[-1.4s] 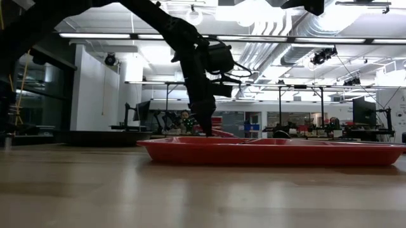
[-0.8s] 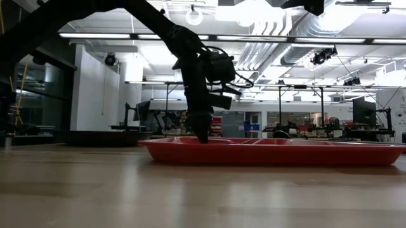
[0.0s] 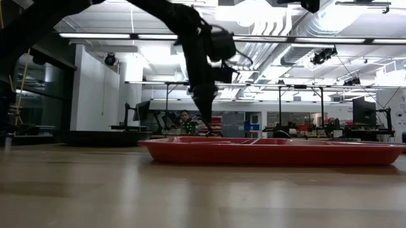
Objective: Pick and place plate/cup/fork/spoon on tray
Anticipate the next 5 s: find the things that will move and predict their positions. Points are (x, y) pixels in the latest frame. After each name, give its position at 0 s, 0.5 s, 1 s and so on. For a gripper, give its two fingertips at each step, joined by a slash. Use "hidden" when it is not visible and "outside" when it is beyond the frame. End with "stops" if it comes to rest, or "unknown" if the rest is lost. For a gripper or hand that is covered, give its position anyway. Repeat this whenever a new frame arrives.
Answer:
black round plate: (101, 138) (101, 138) (101, 138) (101, 137) (99, 133) (143, 89) (199, 46) (198, 43) (201, 44) (227, 54) (265, 75)
robot's left gripper: (205, 120)/(208, 123) (147, 109)/(156, 110) (114, 128)/(122, 130) (104, 145)/(109, 149) (113, 134)/(113, 134) (156, 69)/(156, 69) (202, 31)/(202, 31) (200, 29)/(200, 29) (194, 32)/(194, 32) (198, 26)/(198, 26) (230, 67)/(230, 67)
robot's right gripper: outside/(278, 2) outside/(278, 2) outside/(278, 2) outside/(278, 2) outside/(278, 2) outside/(275, 0) outside outside outside outside outside

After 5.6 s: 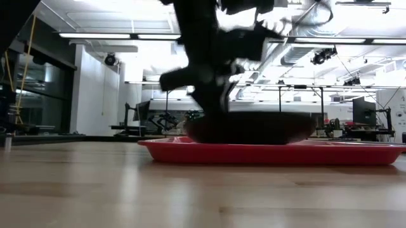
black round plate: (251, 128) (256, 134) (255, 137) stops
robot's left gripper: (224, 129)/(224, 129) (226, 141)/(226, 141) (226, 142)/(224, 143) (224, 138)/(216, 142) (210, 89)/(202, 85) (193, 6)/outside outside outside outside outside outside

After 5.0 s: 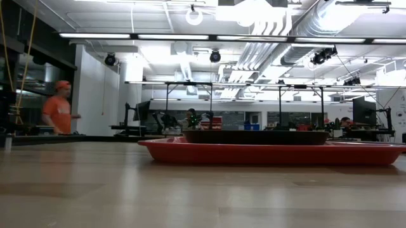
gold faceted cup: hidden hidden hidden hidden hidden hidden hidden hidden (69, 4) (130, 17) (186, 29)
robot's left gripper: outside outside outside outside outside outside outside outside outside (151, 15)/(151, 15) (180, 32)/(180, 32)

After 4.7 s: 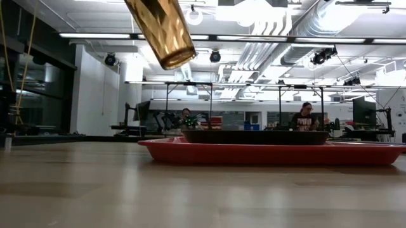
gold faceted cup: (160, 23) (203, 33) (246, 42) (258, 61) (263, 82) (267, 104) (271, 109) (276, 110) (279, 111) stops
robot's left gripper: (162, 23)/(162, 23) (193, 35)/(194, 35) (231, 46)/(231, 46) (265, 81)/(265, 81) (260, 103)/(260, 103) (257, 107)/(260, 106) (263, 101)/(271, 99) (267, 96)/(277, 92) (268, 90)/(278, 87) (267, 84)/(276, 81) (245, 50)/(252, 46)
robot's right gripper: outside outside/(279, 9) outside/(288, 2) outside outside/(303, 2) outside/(297, 5) stops

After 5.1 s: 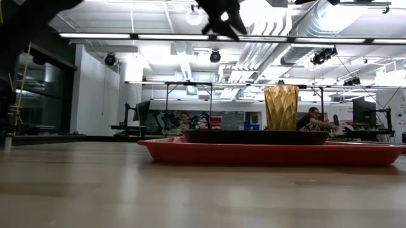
gold faceted cup: (282, 112) (282, 112) (282, 112) (282, 112) (282, 112) (282, 112) (282, 112) (282, 112) (279, 112) (277, 113) (272, 113)
robot's left gripper: (240, 41)/(247, 36) (231, 23)/(234, 19) outside outside outside outside outside stops
robot's right gripper: outside/(296, 3) outside/(300, 7) (318, 19)/(327, 28) (309, 81)/(310, 82) (305, 92)/(305, 92) (294, 81)/(294, 81) (307, 66)/(307, 66) (301, 94)/(301, 94) (300, 111)/(300, 111) (289, 111)/(289, 111) (282, 108)/(282, 108)

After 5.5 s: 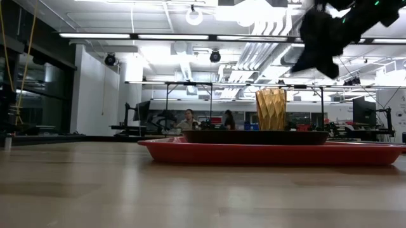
robot's left gripper: outside outside outside outside outside outside outside outside outside (100, 48)/(100, 48) (100, 49)/(100, 49)
robot's right gripper: (291, 77)/(291, 77) outside outside outside outside outside outside outside outside outside outside

